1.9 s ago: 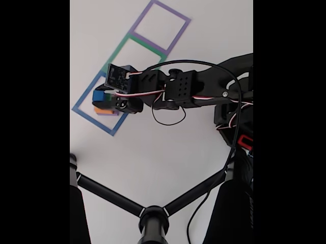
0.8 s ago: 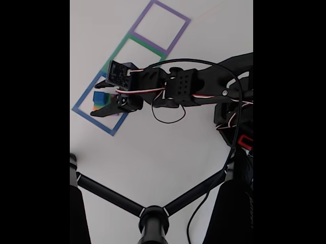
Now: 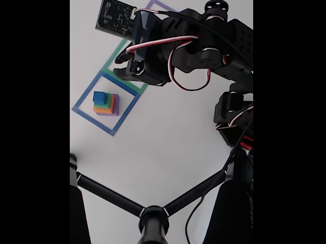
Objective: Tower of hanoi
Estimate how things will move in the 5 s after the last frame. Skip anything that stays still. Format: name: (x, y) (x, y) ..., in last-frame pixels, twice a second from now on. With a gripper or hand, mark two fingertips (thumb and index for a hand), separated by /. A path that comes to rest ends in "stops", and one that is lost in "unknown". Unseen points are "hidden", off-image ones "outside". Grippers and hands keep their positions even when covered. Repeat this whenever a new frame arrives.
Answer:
black robot gripper: (115, 62)/(114, 72) (152, 55)/(151, 63) (154, 62)/(153, 70) (158, 73)/(157, 78) (162, 84)/(161, 87) (165, 94)/(164, 95) (166, 99)/(165, 100) (165, 97)/(164, 98) (165, 94)/(163, 95) (164, 92)/(163, 92) (166, 84)/(165, 85)

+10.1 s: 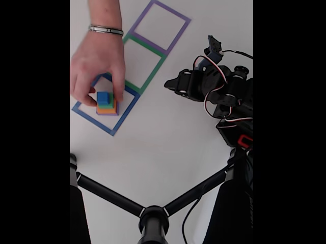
small blue cube: (103, 98) (103, 97) (103, 97) (103, 96) (103, 96) (114, 78) (150, 23) (160, 8) stops
green block: (105, 100) (105, 100) (105, 99) (104, 99) (105, 99) (115, 82) (150, 29) (161, 14) stops
orange block: (106, 104) (106, 103) (106, 103) (106, 102) (106, 102) (116, 87) (151, 35) (161, 21) stops
large purple block: (107, 105) (107, 105) (107, 105) (107, 105) (108, 105) (118, 90) (152, 41) (161, 26) stops
human hand: (119, 100)/(95, 104) (117, 99)/(94, 101) (116, 97)/(93, 97) (114, 96)/(92, 94) (122, 99)/(92, 103) (129, 84)/(105, 91) (158, 27)/(142, 43) (166, 13)/(152, 31) (165, 11)/(154, 29) (165, 6)/(157, 20) (165, 1)/(160, 12)

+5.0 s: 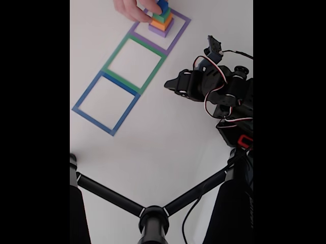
black robot gripper: (165, 84)/(164, 85) (165, 84)/(164, 85) (165, 84)/(164, 85) (165, 84)/(164, 85) (165, 84)/(164, 85) (165, 85)/(164, 86) (165, 86)/(164, 87) (165, 85)/(163, 86) (171, 63)/(169, 66) (177, 42)/(174, 46) (196, 17)/(191, 23)

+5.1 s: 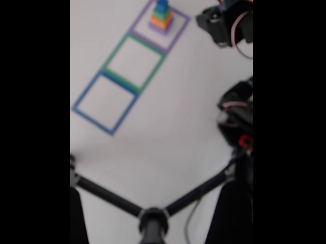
black robot gripper: (202, 12)/(197, 18) (200, 6)/(193, 11) (195, 1)/(180, 11) (189, 0)/(169, 11) (184, 2)/(162, 12) (178, 3)/(156, 15) (173, 2)/(152, 14) (169, 0)/(150, 10) (169, 0)/(154, 8) (170, 0)/(158, 5) (172, 0)/(160, 2)

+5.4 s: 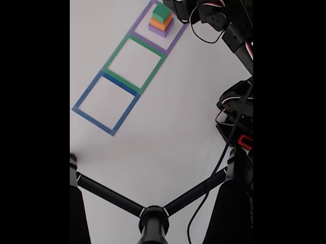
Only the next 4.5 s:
small blue cube: hidden hidden (177, 22) (161, 42) (152, 55) (147, 59) (143, 63) (140, 64) stops
black robot gripper: (174, 0)/(162, 0) (184, 5)/(172, 12) (183, 17)/(171, 28) (167, 37)/(156, 48) (156, 49)/(147, 60) (151, 54)/(143, 64) (145, 58)/(138, 68) (142, 58)/(134, 69) (150, 51)/(141, 63) (166, 35)/(160, 40)

